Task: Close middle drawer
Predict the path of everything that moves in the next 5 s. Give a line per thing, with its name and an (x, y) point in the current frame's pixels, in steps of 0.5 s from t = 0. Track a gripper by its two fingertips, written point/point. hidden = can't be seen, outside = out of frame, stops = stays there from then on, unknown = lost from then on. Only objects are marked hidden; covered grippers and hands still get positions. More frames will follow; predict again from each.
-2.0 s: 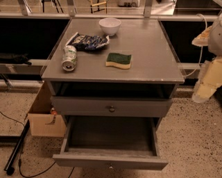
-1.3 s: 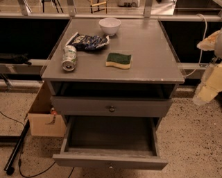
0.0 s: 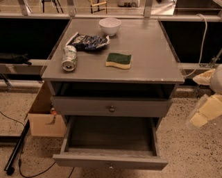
robot gripper: (194, 79)/(188, 127) (192, 87)/(186, 135) (185, 106)/(179, 154) (175, 125)/(167, 172) (172, 134)/(164, 177) (171, 140)/(164, 177) (165, 152)/(160, 177) (159, 153)/(155, 177) (153, 154)/(151, 177) (148, 164)/(147, 177) (143, 171)/(143, 176)

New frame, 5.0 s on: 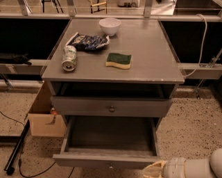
robot gripper: (143, 171)/(143, 176) (129, 173)/(129, 176) (128, 173)/(128, 176) (130, 174)/(130, 177) (133, 175)/(133, 177) (129, 170)/(130, 173) (128, 168)/(129, 171) (126, 167)/(127, 170) (125, 170)/(126, 173) (127, 171)/(128, 174) (127, 168)/(128, 171)

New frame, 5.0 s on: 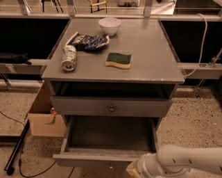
grey wooden drawer with knob: (111, 141) (111, 141) (111, 141) (111, 138) (111, 132) (111, 126) (111, 122) (111, 122) (111, 122) (111, 121) (111, 119)
robot gripper: (127, 168)/(128, 171) (129, 165)/(130, 168) (130, 165)/(130, 168) (131, 162)/(129, 169) (136, 154)/(124, 174) (134, 147)/(126, 160) (131, 147)/(129, 151) (137, 143)/(126, 160) (139, 141)/(124, 164) (136, 139)/(122, 163) (133, 136)/(118, 160)

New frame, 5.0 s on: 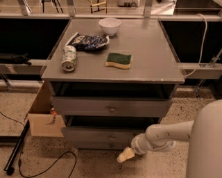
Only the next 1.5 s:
grey wooden drawer with knob: (111, 119) (111, 117) (112, 116) (112, 114)
robot gripper: (133, 136)/(118, 160) (132, 135)/(118, 159) (130, 133)/(117, 157) (129, 132)/(117, 156)

